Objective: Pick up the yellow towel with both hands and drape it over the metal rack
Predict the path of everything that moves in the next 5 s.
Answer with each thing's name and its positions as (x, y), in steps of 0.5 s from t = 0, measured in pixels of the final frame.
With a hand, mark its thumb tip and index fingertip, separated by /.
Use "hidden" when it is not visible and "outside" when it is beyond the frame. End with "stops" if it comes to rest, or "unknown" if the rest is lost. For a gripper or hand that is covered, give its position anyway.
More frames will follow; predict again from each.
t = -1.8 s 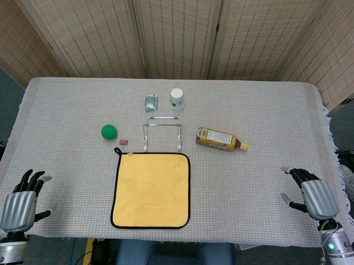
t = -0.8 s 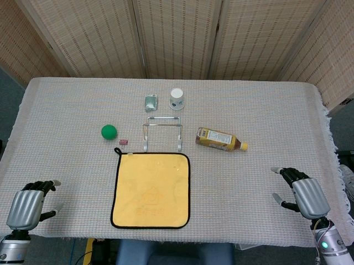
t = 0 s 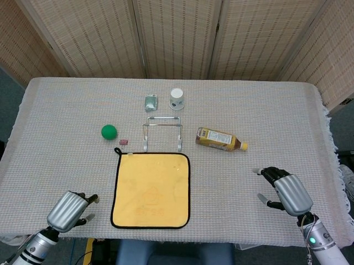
left robot hand: (93, 215)/(97, 202) (103, 227)/(111, 213) (110, 228)/(117, 214) (115, 227)/(122, 214) (119, 224)/(124, 213) (120, 222)/(122, 215) (121, 221)/(122, 216) (120, 221)/(122, 216) (120, 221)/(121, 216) (119, 221)/(120, 216) (117, 217)/(119, 211)
right robot hand: (258, 194)/(253, 171) (256, 197)/(251, 172) (257, 196)/(252, 172) (259, 196)/(254, 171) (260, 195)/(255, 171) (259, 195)/(253, 171) (246, 198)/(239, 175) (218, 211)/(209, 195) (196, 222)/(186, 212) (188, 222)/(180, 217) (185, 217)/(180, 213)

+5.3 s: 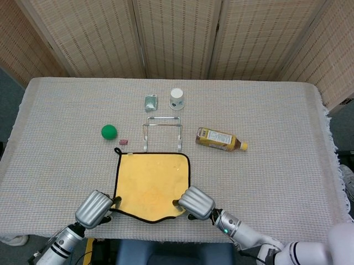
yellow towel with dark backing: (152, 185) (152, 171) (163, 157) (163, 134) (159, 128) (154, 124) (153, 123) (156, 129) (159, 137) stops
left robot hand: (115, 213)/(117, 206) (114, 179)/(116, 173) (121, 144)/(119, 138) (126, 126)/(124, 119) (121, 111)/(119, 105) (117, 100)/(115, 94) (117, 98)/(116, 92) (120, 102)/(116, 85) (123, 110)/(113, 73) (106, 122)/(98, 84) (79, 149)/(69, 111)
right robot hand: (184, 213)/(180, 209) (188, 181)/(185, 175) (200, 145)/(201, 139) (206, 128)/(207, 122) (197, 121)/(197, 115) (189, 116)/(190, 110) (189, 111)/(188, 105) (193, 110)/(188, 95) (198, 112)/(189, 82) (215, 122)/(206, 93) (242, 145)/(233, 118)

